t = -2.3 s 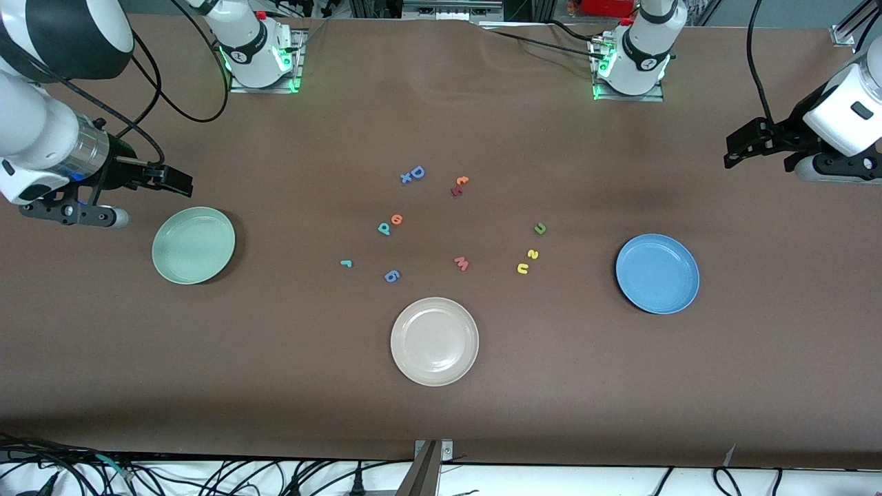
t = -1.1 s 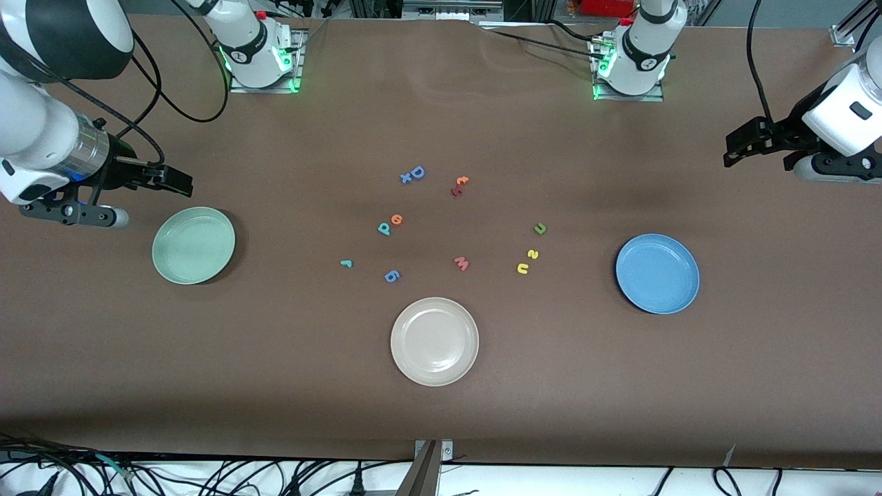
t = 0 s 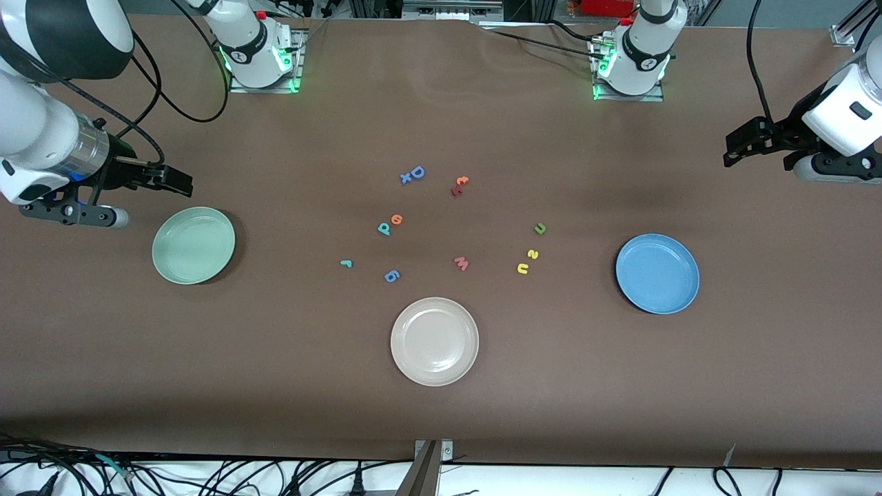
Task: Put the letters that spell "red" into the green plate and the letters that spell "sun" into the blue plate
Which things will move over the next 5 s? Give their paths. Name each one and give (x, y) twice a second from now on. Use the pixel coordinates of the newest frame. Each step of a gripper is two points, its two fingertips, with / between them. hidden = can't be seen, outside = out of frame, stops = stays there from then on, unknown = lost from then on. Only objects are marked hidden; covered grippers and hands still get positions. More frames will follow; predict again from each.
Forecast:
robot's left gripper: (727, 161)/(781, 164) (727, 161)/(781, 164) (727, 161)/(781, 164) (703, 163)/(756, 168) (615, 184)/(661, 197) (555, 237)/(593, 249) (522, 243)/(556, 254) (517, 242)/(547, 253) (525, 246)/(543, 254) (528, 251)/(538, 255) (544, 247)/(554, 250)
robot's right gripper: (138, 185)/(188, 192) (145, 185)/(195, 191) (191, 205)/(239, 207) (260, 236)/(301, 242) (304, 242)/(339, 251) (324, 250)/(357, 261) (325, 255)/(357, 267) (336, 258)/(358, 266) (341, 261)/(353, 266) (342, 262)/(352, 266) (311, 260)/(322, 265)

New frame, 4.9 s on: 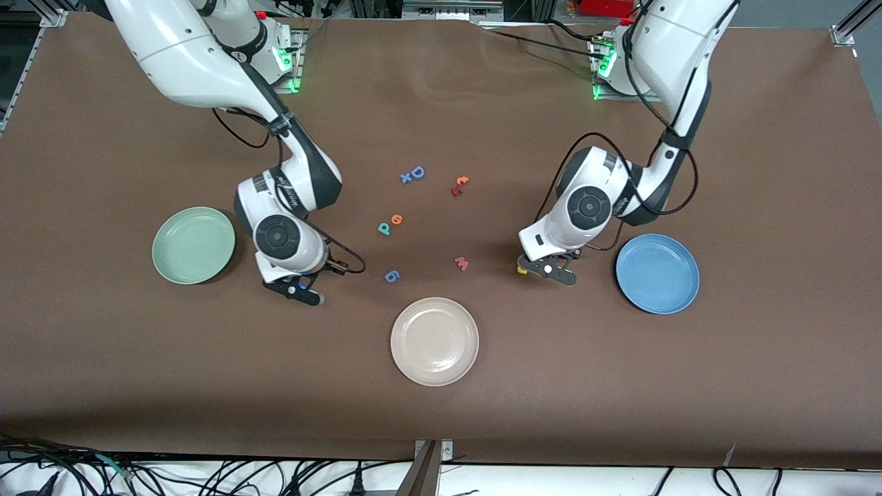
robot's left gripper: (537, 248)/(547, 252) (602, 258)/(612, 264) (643, 263)/(652, 269) (673, 263)/(682, 269) (661, 257)/(681, 272) (622, 242)/(652, 265) (560, 231)/(596, 239) (517, 234)/(551, 224) (518, 235)/(546, 220) (523, 236)/(547, 221) (527, 236)/(549, 221)
robot's right gripper: (321, 261)/(332, 265) (246, 254)/(258, 256) (183, 246)/(196, 246) (186, 234)/(198, 233) (184, 231)/(200, 229) (188, 232)/(226, 230) (256, 220)/(294, 230) (336, 216)/(367, 234) (368, 214)/(396, 233) (369, 217)/(395, 234) (374, 221)/(394, 234)

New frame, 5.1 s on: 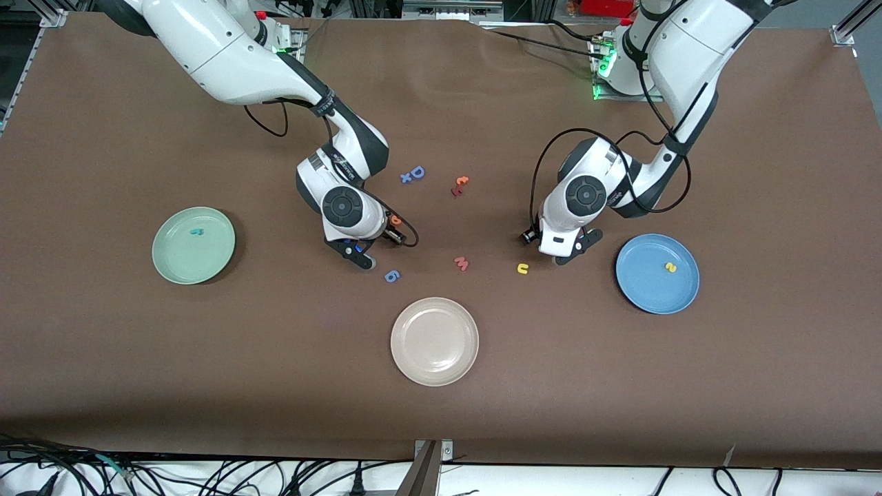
robot's left gripper: (527, 236)/(549, 221) (527, 236)/(548, 220) (527, 234)/(547, 220) (532, 228)/(540, 223) (535, 227)/(542, 221) (565, 227)/(575, 223) (624, 237)/(634, 237) (637, 241)/(646, 243) (634, 245)/(647, 247) (626, 246)/(660, 253) (616, 244)/(650, 253)
robot's right gripper: (374, 221)/(394, 234) (377, 223)/(392, 233) (378, 224)/(390, 231) (370, 226)/(382, 234) (311, 230)/(325, 237) (218, 241)/(232, 243) (208, 243)/(222, 243) (200, 243)/(230, 243) (253, 229)/(289, 239) (336, 214)/(368, 232) (375, 207)/(404, 224)

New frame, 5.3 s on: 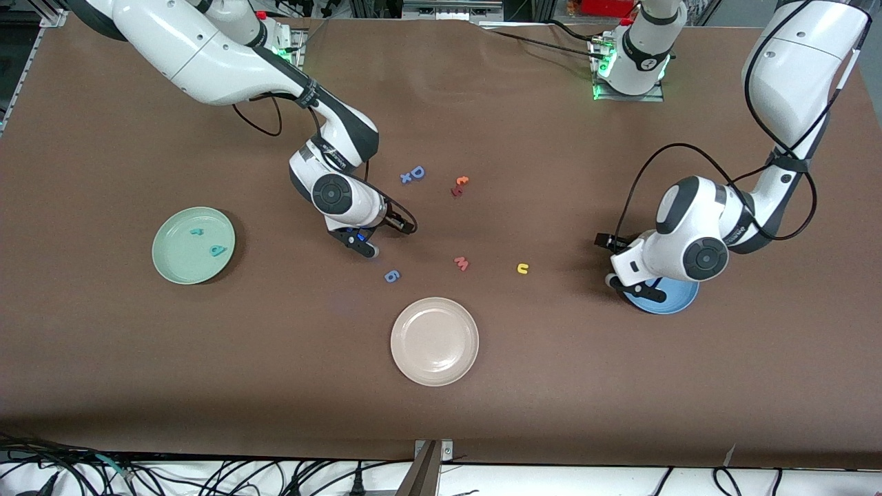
robot's left gripper: (601, 241)/(634, 252) (567, 237)/(601, 245) (534, 243)/(568, 253) (527, 256)/(561, 268) (505, 253)/(538, 266) (509, 256)/(537, 267) (517, 264)/(528, 268) (523, 268)/(532, 271) (574, 266)/(584, 270) (631, 275)/(639, 282) (647, 273)/(654, 280)
robot's right gripper: (377, 207)/(405, 224) (385, 211)/(403, 221) (391, 214)/(400, 220) (390, 215)/(398, 220) (345, 221)/(354, 226) (257, 227)/(268, 229) (183, 237)/(194, 237) (168, 243)/(178, 241) (158, 248)/(188, 243) (147, 238)/(189, 238) (156, 198)/(203, 209)

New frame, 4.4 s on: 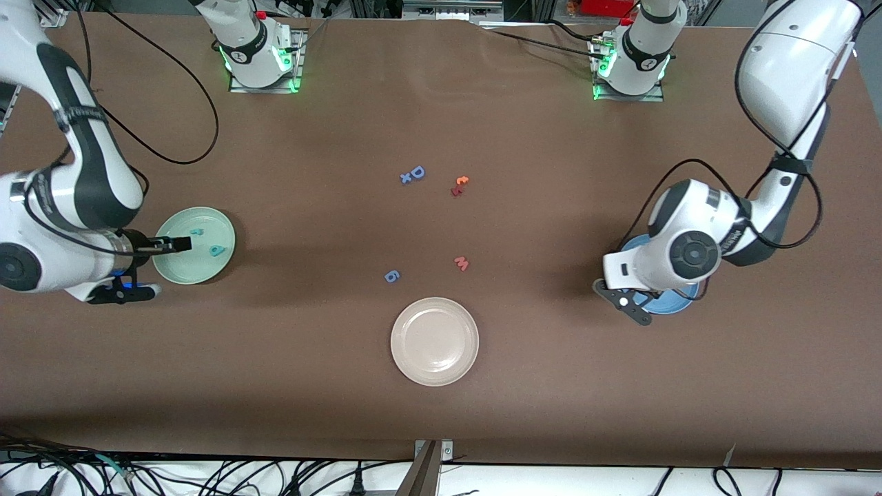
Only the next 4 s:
robot's left gripper: (617, 274)/(626, 281) (651, 273)/(659, 281) (636, 270)/(650, 285) (629, 263)/(654, 291) (630, 244)/(657, 276) (663, 213)/(701, 243) (689, 181)/(743, 202) (731, 179)/(789, 192) (715, 172)/(770, 181)
robot's right gripper: (148, 244)/(188, 242) (163, 210)/(209, 219) (137, 182)/(187, 195) (138, 185)/(188, 197) (120, 197)/(172, 203) (117, 202)/(169, 205) (126, 199)/(178, 202) stops

